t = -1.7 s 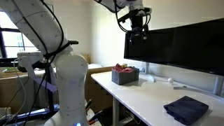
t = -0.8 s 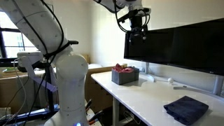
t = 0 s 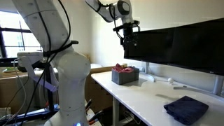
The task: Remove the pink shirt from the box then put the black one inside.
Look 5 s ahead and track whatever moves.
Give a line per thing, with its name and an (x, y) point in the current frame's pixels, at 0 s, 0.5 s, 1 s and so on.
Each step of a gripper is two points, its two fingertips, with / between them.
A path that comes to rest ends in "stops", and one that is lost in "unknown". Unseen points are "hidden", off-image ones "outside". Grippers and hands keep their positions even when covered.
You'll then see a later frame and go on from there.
gripper: (135, 49)/(126, 50) (130, 54)/(122, 55) (125, 59)/(117, 59) (127, 61)/(120, 62) (127, 67)/(120, 68) (126, 72)/(119, 72) (126, 77)/(118, 77) (122, 78)/(118, 78) (121, 76)/(121, 76) (124, 70)/(123, 70) (126, 64)/(125, 64)

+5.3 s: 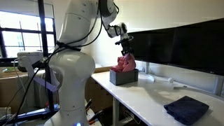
pink shirt: (126, 65) (132, 59) (143, 51) (145, 49) (149, 66) (152, 83) (153, 88) stops
gripper: (129, 59)/(129, 59) (135, 47)/(135, 47) (143, 36)/(143, 36) (146, 33)/(146, 33) (149, 32)/(147, 33) (149, 29)/(144, 32) (140, 36)/(133, 39) (130, 50)/(122, 49) (120, 58)/(112, 56) (123, 62)/(115, 62) (124, 67)/(117, 68)

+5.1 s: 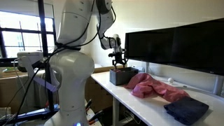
floral patterned shirt: (121, 75) (121, 75) (121, 76) (121, 76) (122, 73) (126, 65) (131, 55) (137, 45) (143, 35) (149, 27) (153, 65)
gripper: (124, 68)/(117, 69) (124, 75)/(116, 75) (122, 80)/(116, 81) (121, 80)/(118, 80) (124, 70)/(123, 70) (126, 58)/(126, 59) (134, 42)/(133, 42) (142, 28)/(141, 28) (148, 14)/(147, 15) (151, 3)/(150, 4) outside

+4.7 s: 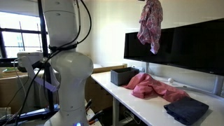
floral patterned shirt: (151, 24) (154, 85) (155, 90) stops
gripper: outside/(152, 1) outside outside outside/(149, 7) (150, 23)/(141, 28) (148, 28)/(140, 32) (147, 43)/(139, 46) (157, 49)/(148, 51) (179, 54)/(163, 54) (200, 58)/(181, 56) (205, 59)/(184, 56)

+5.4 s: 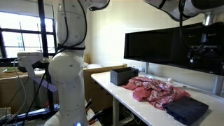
gripper: (220, 74)/(195, 68) (211, 98)/(189, 88) (218, 113)/(195, 99) (208, 114)/(190, 100) (206, 116)/(189, 102) (204, 117)/(188, 103) (197, 119)/(182, 105) (200, 117)/(184, 103) (196, 115)/(181, 102) (198, 115)/(182, 102) (206, 120)/(188, 106)

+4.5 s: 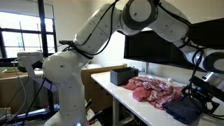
floral patterned shirt: (156, 90) (156, 90) (156, 90) (156, 90) (155, 90) (155, 90) (154, 89) (154, 89) (153, 88) stops
black folded shirt: (185, 109) (185, 109) (185, 109) (185, 109) (183, 108) (179, 106) (175, 104) (174, 104) (170, 99) (168, 89) (165, 82)
gripper: (198, 115)/(182, 102) (206, 120)/(188, 106) outside/(192, 110) (208, 125)/(189, 109) (196, 115)/(180, 102) (189, 111)/(178, 102) (185, 109)/(180, 105) (183, 107)/(182, 106) (178, 95)/(177, 94) (172, 84)/(171, 83) (166, 76)/(165, 75)

